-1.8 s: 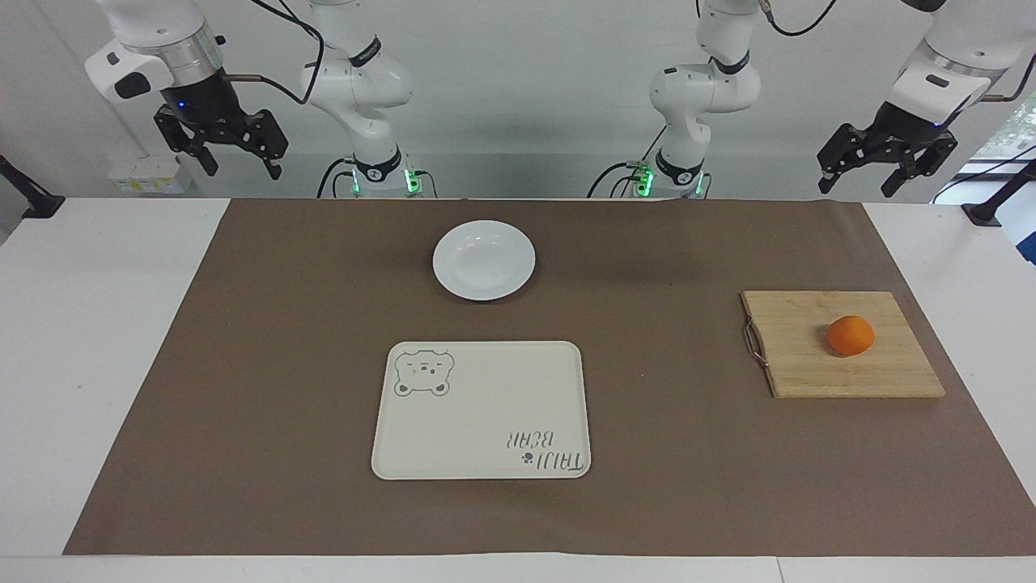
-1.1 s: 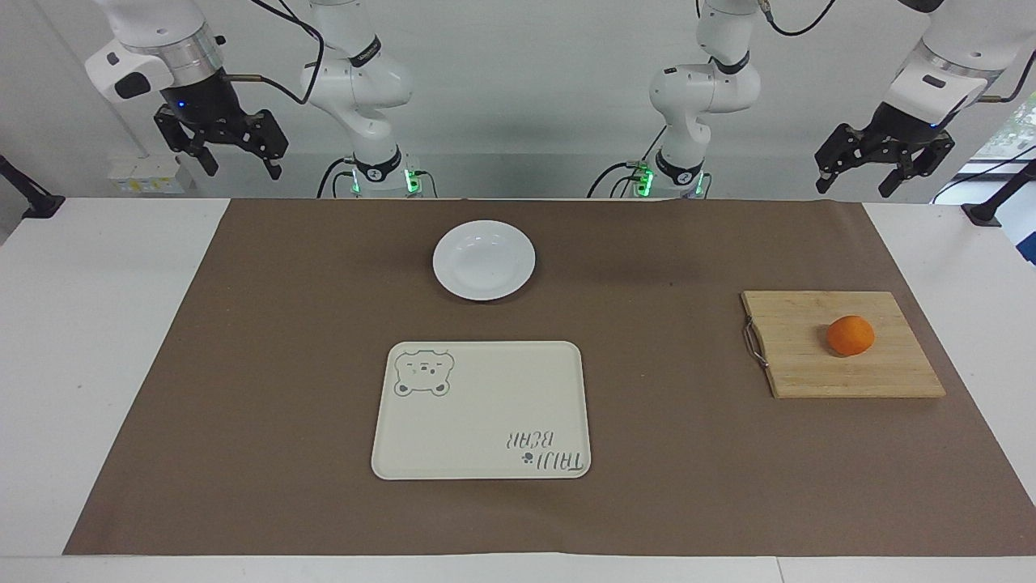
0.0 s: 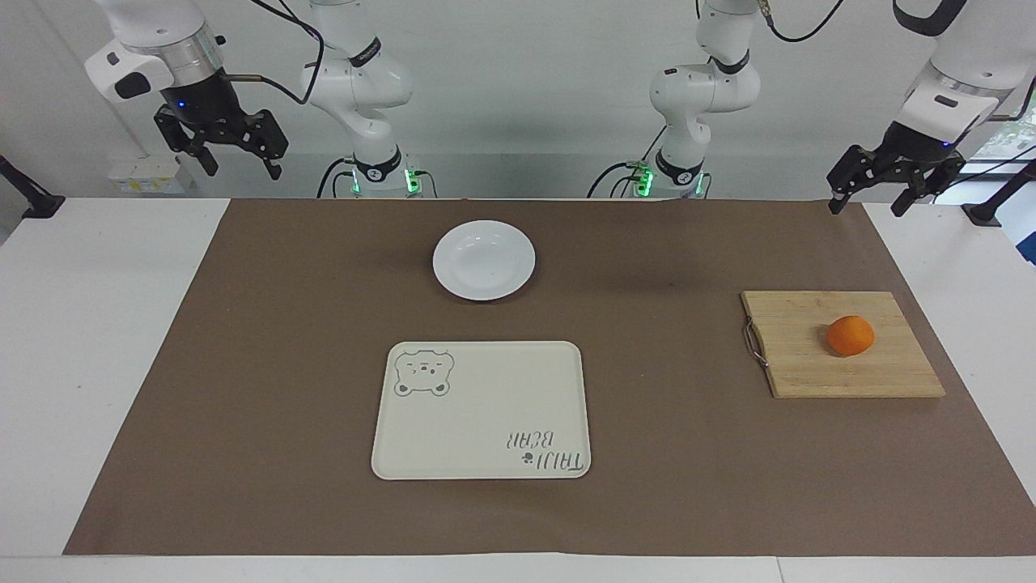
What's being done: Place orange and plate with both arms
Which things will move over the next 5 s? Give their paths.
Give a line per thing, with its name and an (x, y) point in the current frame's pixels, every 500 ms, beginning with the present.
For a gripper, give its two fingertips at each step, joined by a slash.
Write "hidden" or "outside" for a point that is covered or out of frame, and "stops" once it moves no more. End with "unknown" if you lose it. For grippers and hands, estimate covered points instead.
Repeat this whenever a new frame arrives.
orange: (850, 335) (850, 335) (850, 335) (850, 335) (850, 336) (821, 335) (693, 322) (553, 288) (501, 267) (487, 266) (481, 271)
robot's left gripper: (850, 234)/(906, 235) (850, 282)/(899, 283) (849, 329)/(893, 329) (833, 342)/(874, 342) (832, 347)/(866, 347) (769, 337)/(808, 346) (630, 323)/(667, 337) (540, 294)/(574, 306) (477, 264)/(509, 275) (460, 270)/(493, 279) (485, 258)/(526, 266)

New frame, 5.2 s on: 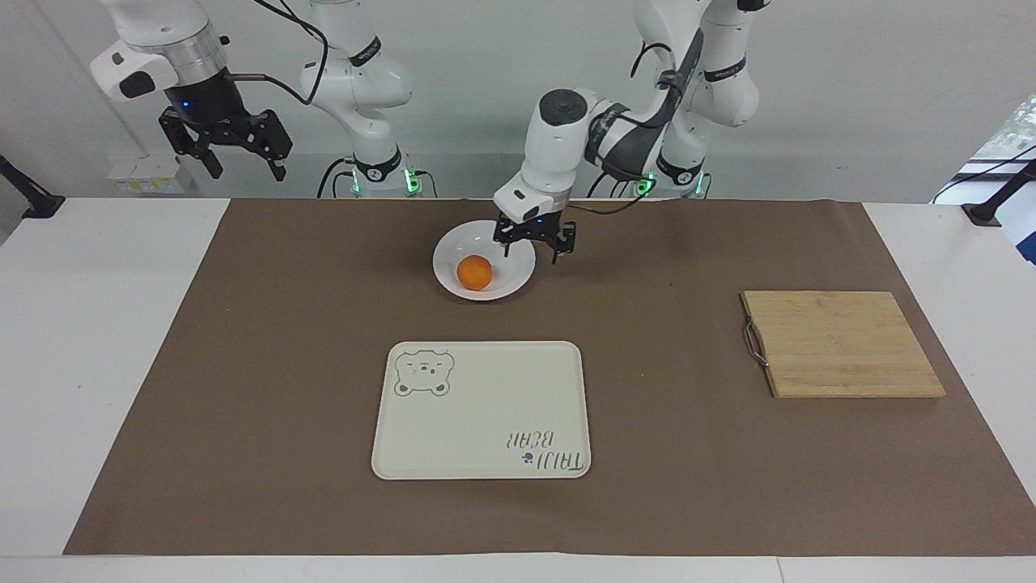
robot's left gripper: (515, 257)/(559, 263) (648, 277)/(696, 281) (758, 260)/(815, 265) (802, 208)/(861, 212) (794, 199)/(852, 203) stops
robot's right gripper: (219, 172)/(278, 175) (230, 172)/(288, 174) (283, 202)/(333, 197) (328, 234)/(369, 222) (389, 261)/(421, 245) (406, 256)/(434, 242) (417, 251)/(443, 237) (427, 254)/(450, 243) (440, 255)/(452, 249) (449, 252)/(450, 251) (441, 255)/(442, 254)

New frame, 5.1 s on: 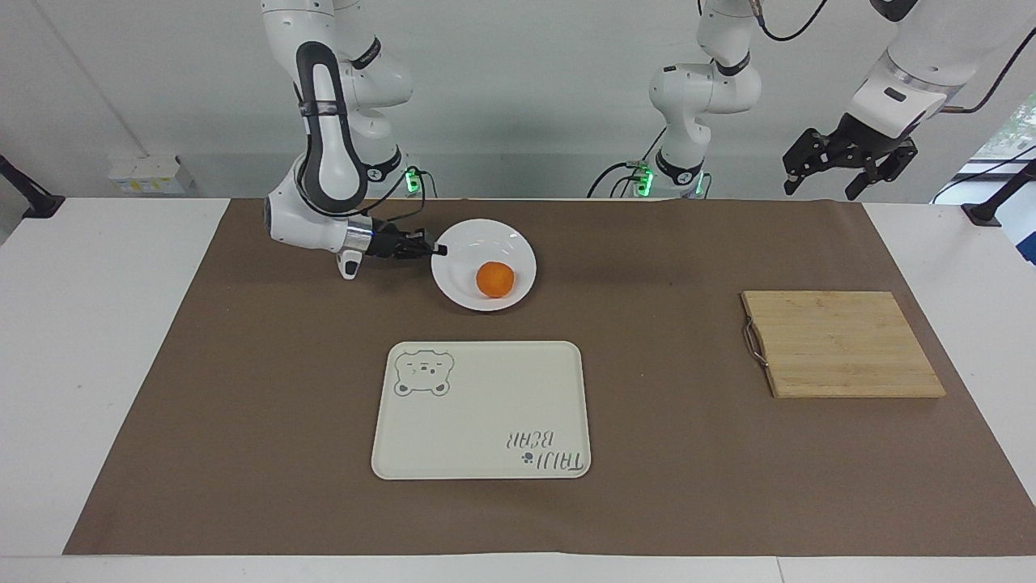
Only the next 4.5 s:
orange: (495, 279) (512, 307) (517, 358) (514, 399) (511, 418) (511, 415) (493, 417) (482, 414) stops
white plate: (484, 264) (495, 294) (496, 346) (493, 385) (488, 405) (492, 399) stops
robot's right gripper: (441, 256)/(442, 255) (452, 281)/(452, 281) (455, 335)/(457, 334) (444, 376)/(445, 376) (445, 385)/(446, 384) (449, 376)/(454, 375) (401, 377)/(428, 368) (328, 324)/(370, 319) (249, 262)/(302, 260) (217, 204)/(276, 208)

